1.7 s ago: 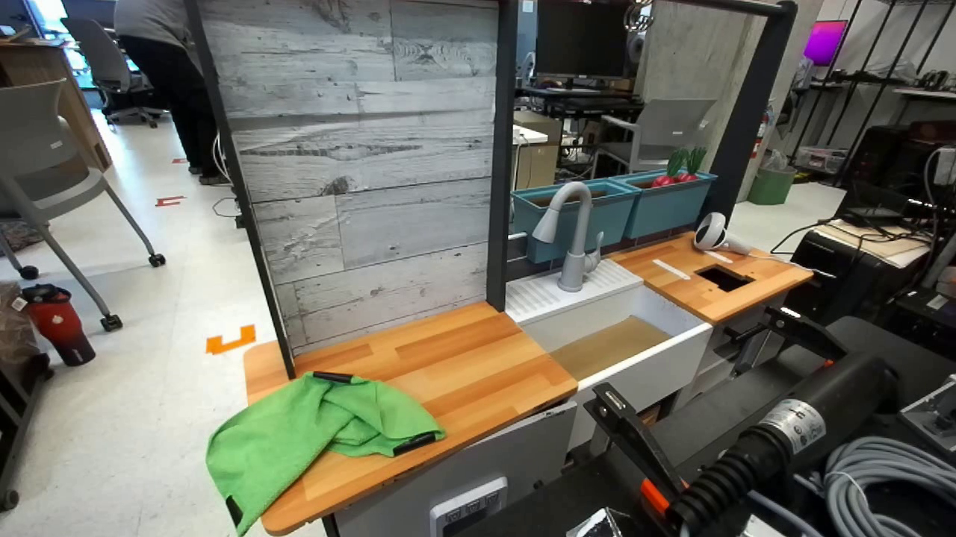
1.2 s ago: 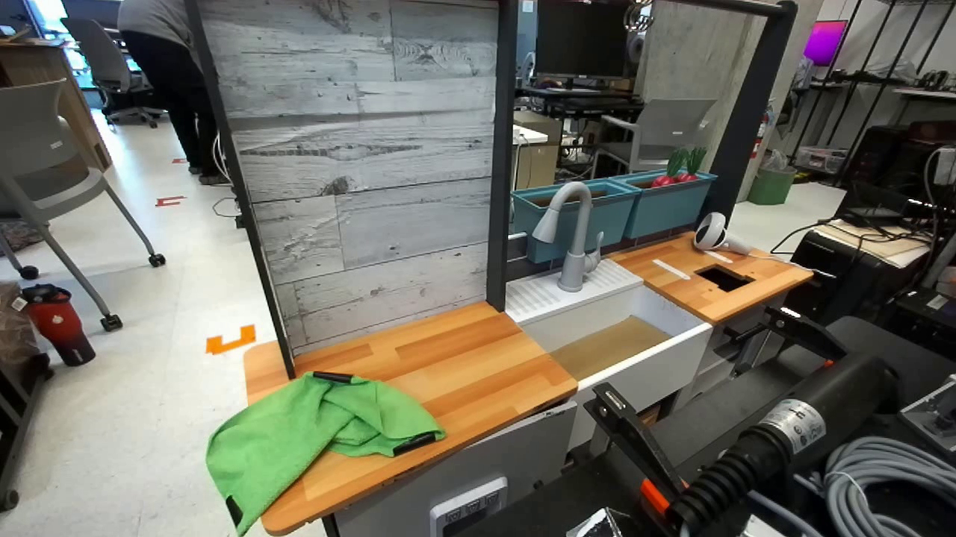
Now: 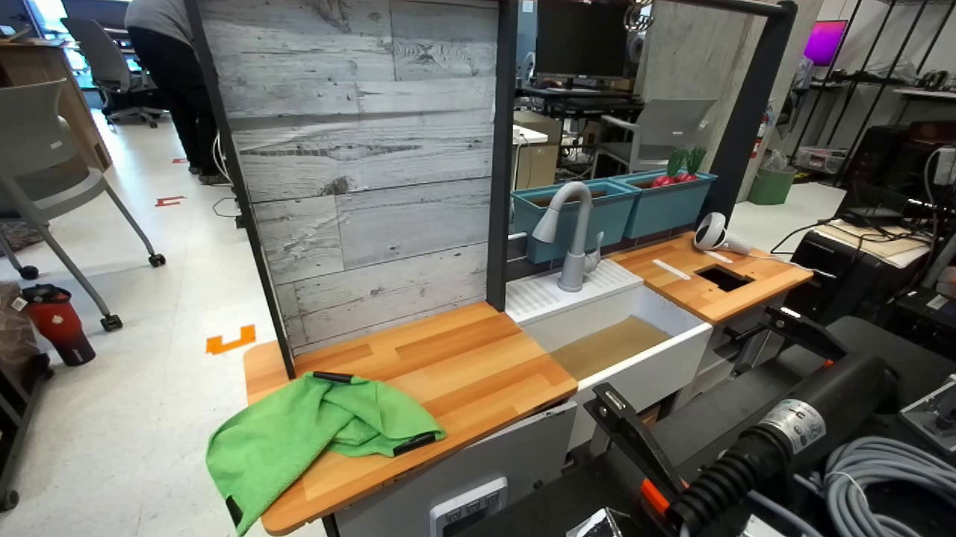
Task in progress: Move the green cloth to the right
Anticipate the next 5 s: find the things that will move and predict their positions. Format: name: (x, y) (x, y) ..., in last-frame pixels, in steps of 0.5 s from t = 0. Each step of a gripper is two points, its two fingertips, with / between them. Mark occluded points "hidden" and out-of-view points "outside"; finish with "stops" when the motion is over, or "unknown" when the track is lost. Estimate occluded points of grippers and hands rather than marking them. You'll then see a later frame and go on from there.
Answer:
green cloth: (309, 436) (309, 436) (309, 436) (309, 436) (309, 436) (309, 436) (309, 436) (309, 436) (309, 436) (334, 421) (376, 397)
gripper: outside (637, 9)/outside (533, 204)/(430, 198) (510, 260)/(413, 261) (501, 263)/(402, 263) (432, 299)/(331, 299) (390, 356)/(300, 361) (380, 393)/(297, 404) (379, 412)/(302, 424) (382, 414)/(309, 427) (403, 397)/(335, 406)

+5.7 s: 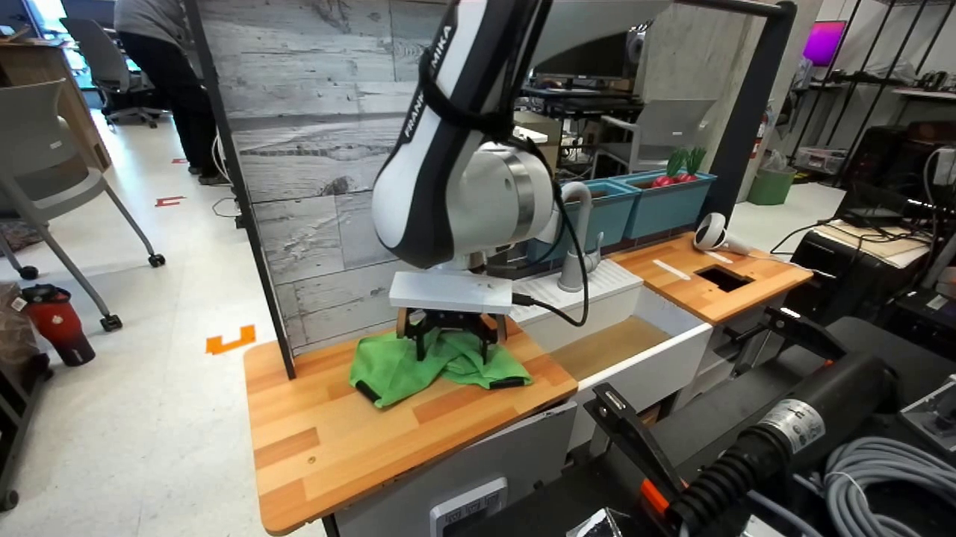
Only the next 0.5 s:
green cloth: (432, 364) (464, 355)
gripper: (481, 361)/(424, 359) (522, 353)/(468, 348)

